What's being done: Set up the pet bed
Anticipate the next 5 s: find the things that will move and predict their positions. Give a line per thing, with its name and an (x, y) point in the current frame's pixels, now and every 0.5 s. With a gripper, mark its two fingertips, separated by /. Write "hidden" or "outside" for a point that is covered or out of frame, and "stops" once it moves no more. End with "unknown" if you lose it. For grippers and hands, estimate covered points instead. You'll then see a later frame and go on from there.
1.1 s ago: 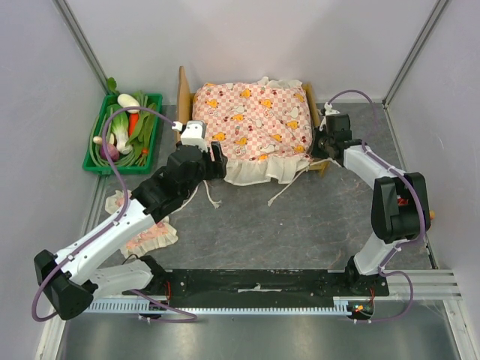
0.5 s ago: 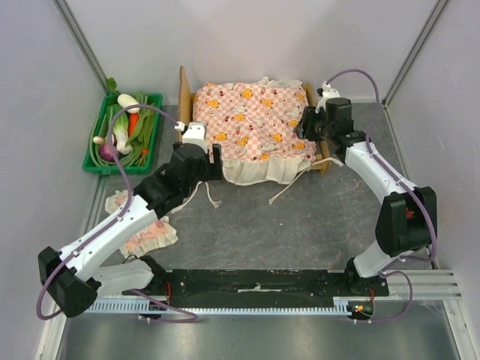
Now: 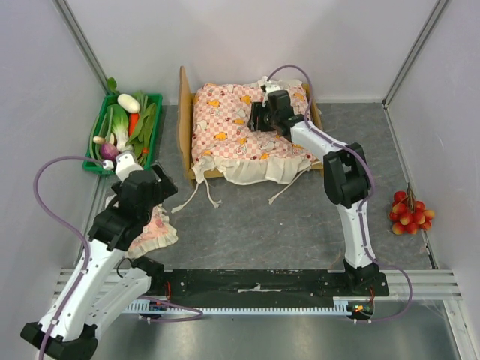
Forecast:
small pink frilled pillow: (141, 223) (142, 223) (144, 223) (145, 222) (139, 193) (152, 107) (205, 83) (232, 119) (233, 128) (232, 127) (226, 121)
robot's left gripper: (146, 192)/(170, 179) (135, 226)/(154, 206) (151, 217)/(152, 217) (136, 216)/(155, 202) (144, 214)/(144, 214) (124, 95)/(124, 95) (227, 96)/(227, 96) (220, 111)/(243, 105) (168, 112)/(196, 103) (141, 163)/(167, 152) (135, 169)/(160, 157)
robot's right gripper: (250, 124)/(261, 123) (257, 94)/(272, 90) (278, 109)/(293, 106) (288, 111)/(302, 109) (288, 115)/(301, 114) (291, 120)/(303, 119) (292, 123)/(305, 122) (292, 122)/(306, 122) (244, 108)/(260, 108) (238, 124)/(242, 123) (229, 113)/(229, 113)

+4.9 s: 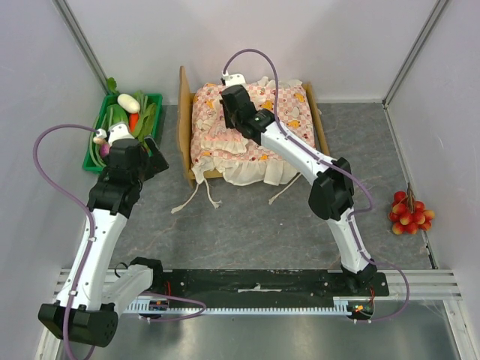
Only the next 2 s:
small pink frilled pillow: (227, 121) (219, 119) (215, 117) stops
robot's left gripper: (135, 169)/(160, 157) (133, 173)/(159, 161) (134, 178)/(160, 166) (139, 178)/(164, 167) (143, 186)/(166, 174)
robot's right gripper: (232, 116)/(232, 116) (218, 100)/(218, 100) (216, 119)/(216, 119) (233, 101)/(245, 96) (318, 136)/(342, 139)

